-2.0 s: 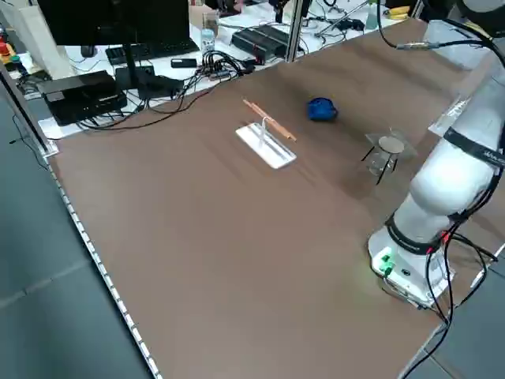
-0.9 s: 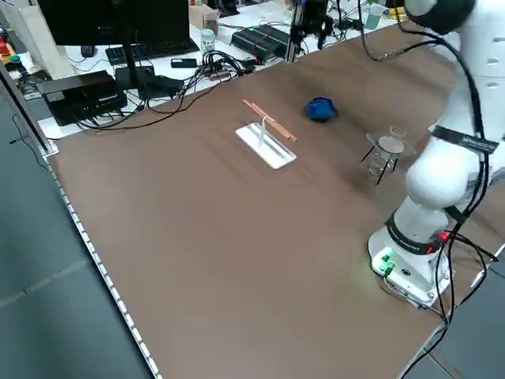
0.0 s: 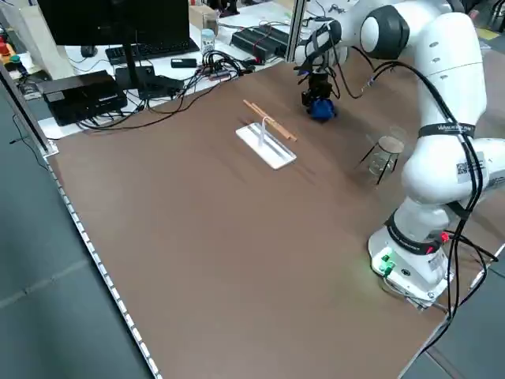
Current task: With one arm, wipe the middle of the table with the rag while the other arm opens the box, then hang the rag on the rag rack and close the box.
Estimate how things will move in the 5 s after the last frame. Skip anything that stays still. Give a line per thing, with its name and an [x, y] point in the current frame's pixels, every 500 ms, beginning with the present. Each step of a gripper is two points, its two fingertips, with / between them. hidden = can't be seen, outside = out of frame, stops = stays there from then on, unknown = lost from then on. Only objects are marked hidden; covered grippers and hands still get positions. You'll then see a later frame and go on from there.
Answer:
blue rag: [322, 109] [344, 100] [366, 91] [367, 88] [363, 86] [362, 85] [365, 83] [368, 81] [348, 81] [328, 80] [300, 81]
translucent plastic box lid: [458, 38] hidden hidden hidden hidden [460, 36] [465, 32] [469, 28] hidden hidden [458, 38]
left gripper: [310, 111]/[327, 108] [335, 100]/[348, 98] [360, 89]/[368, 87] [362, 86]/[368, 84] [357, 84]/[363, 83] [356, 83]/[362, 81] [359, 81]/[365, 80] [362, 80]/[368, 78] [342, 77]/[348, 75] [321, 73]/[327, 72] [290, 74]/[296, 73]
right gripper: outside outside [450, 30]/[461, 32] [450, 33]/[459, 35] [450, 38]/[458, 39] [452, 36]/[459, 37] [457, 27]/[464, 28] [462, 17]/[469, 19] outside outside outside

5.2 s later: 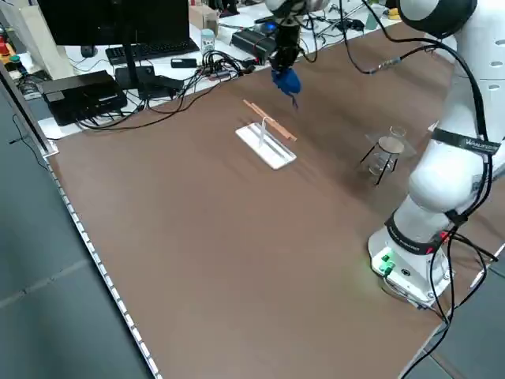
blue rag: [287, 81] [276, 93] [265, 105] [263, 110] stops
left gripper: [277, 74]/[282, 73] [265, 87]/[271, 86] [254, 99]/[260, 98] [250, 106]/[261, 103] [249, 110]/[265, 105] [249, 111]/[267, 105] [250, 112]/[269, 106] [250, 112]/[271, 106] [249, 104]/[270, 98] [245, 86]/[267, 82] [241, 68]/[263, 65]

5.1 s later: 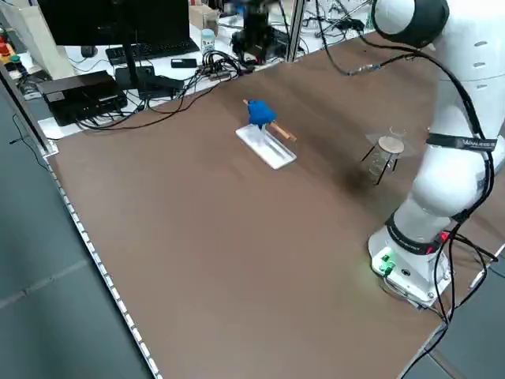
blue rag: [260, 113] [257, 115] [258, 122] stops
left gripper: [240, 64]/[263, 62] outside [267, 12]/[293, 7] stops

